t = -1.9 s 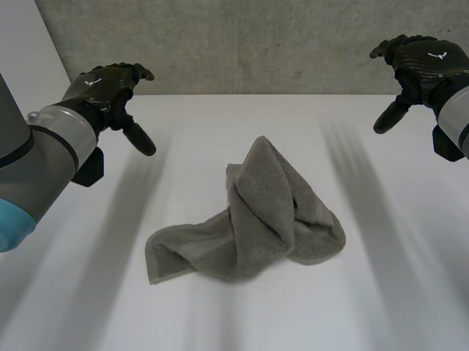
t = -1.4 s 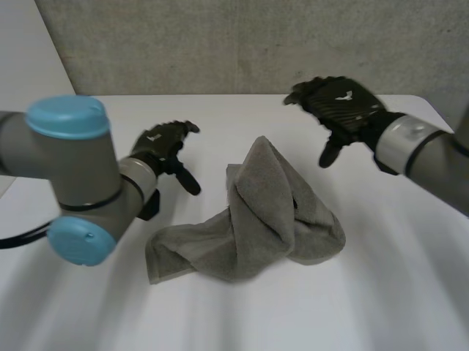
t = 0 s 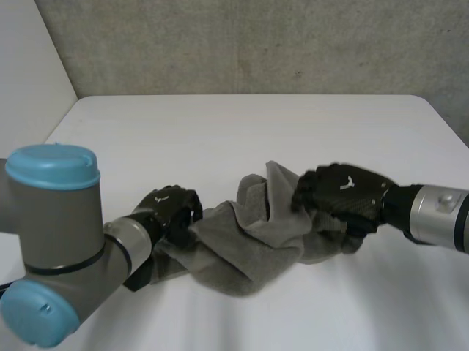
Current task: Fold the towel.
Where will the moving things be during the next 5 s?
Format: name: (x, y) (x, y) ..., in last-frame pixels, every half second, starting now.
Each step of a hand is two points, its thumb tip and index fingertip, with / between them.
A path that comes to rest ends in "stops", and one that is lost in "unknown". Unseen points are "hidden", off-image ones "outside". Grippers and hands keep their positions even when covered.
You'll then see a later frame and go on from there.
gray towel: (255, 235) (256, 235) (254, 238) (256, 240) (259, 242) (264, 97) (250, 152) (244, 197) (244, 201) stops
left robot hand: (188, 242)/(199, 218) (183, 277)/(202, 204) (213, 240)/(235, 184) (194, 254)/(214, 214) (175, 269)/(193, 245) (137, 94)/(145, 76) (139, 169)/(148, 149) (148, 243)/(160, 195) (147, 269)/(161, 210) (146, 274)/(163, 215) (147, 274)/(163, 216)
right robot hand: (348, 249)/(295, 207) (296, 193)/(248, 152) (289, 216)/(268, 203) (315, 224)/(295, 205) (341, 231)/(321, 207) (380, 81)/(368, 62) (351, 170)/(334, 144) (339, 219)/(316, 183) (342, 202)/(315, 171) (328, 194)/(303, 174) (326, 192)/(308, 181)

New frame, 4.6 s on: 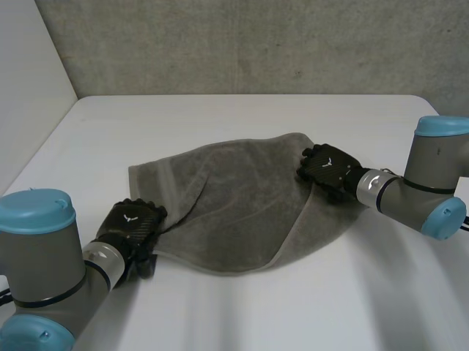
gray towel: (244, 202) (244, 202) (247, 199) (249, 197) (248, 199) (248, 199) (248, 198) (249, 198) (251, 196) (251, 185) (247, 176)
left robot hand: (147, 274)/(163, 216) (147, 274)/(163, 216) (139, 265)/(153, 207) (130, 246)/(145, 192) (146, 254)/(171, 196) (163, 279)/(190, 216) (146, 268)/(167, 223) (130, 258)/(145, 230) (123, 257)/(137, 227) (111, 222)/(127, 192) (117, 160)/(129, 137)
right robot hand: (325, 193)/(300, 175) (326, 192)/(310, 182) (354, 192)/(337, 178) (377, 192)/(360, 174) (373, 198)/(356, 180) (374, 199)/(357, 181) (377, 196)/(362, 179) (381, 193)/(366, 177) (391, 188)/(377, 171) (412, 162)/(396, 142) (376, 131)/(358, 113)

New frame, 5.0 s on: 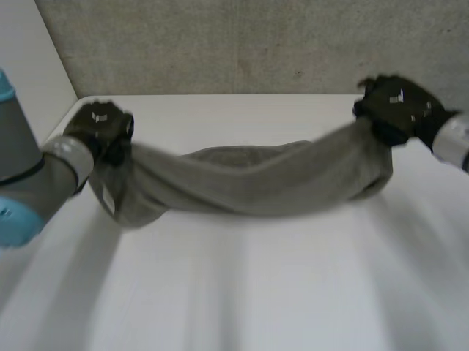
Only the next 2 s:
gray towel: (247, 176) (249, 38) (251, 169) (254, 183) (256, 193)
left robot hand: (117, 160)/(129, 137) (93, 45)/(100, 16) (122, 181)/(134, 157) (97, 190)/(111, 169) (133, 176)/(146, 159)
right robot hand: (376, 131)/(358, 113) (424, 20)/(413, 4) (388, 167)/(378, 158) (420, 162)/(410, 154) (370, 170)/(355, 159)

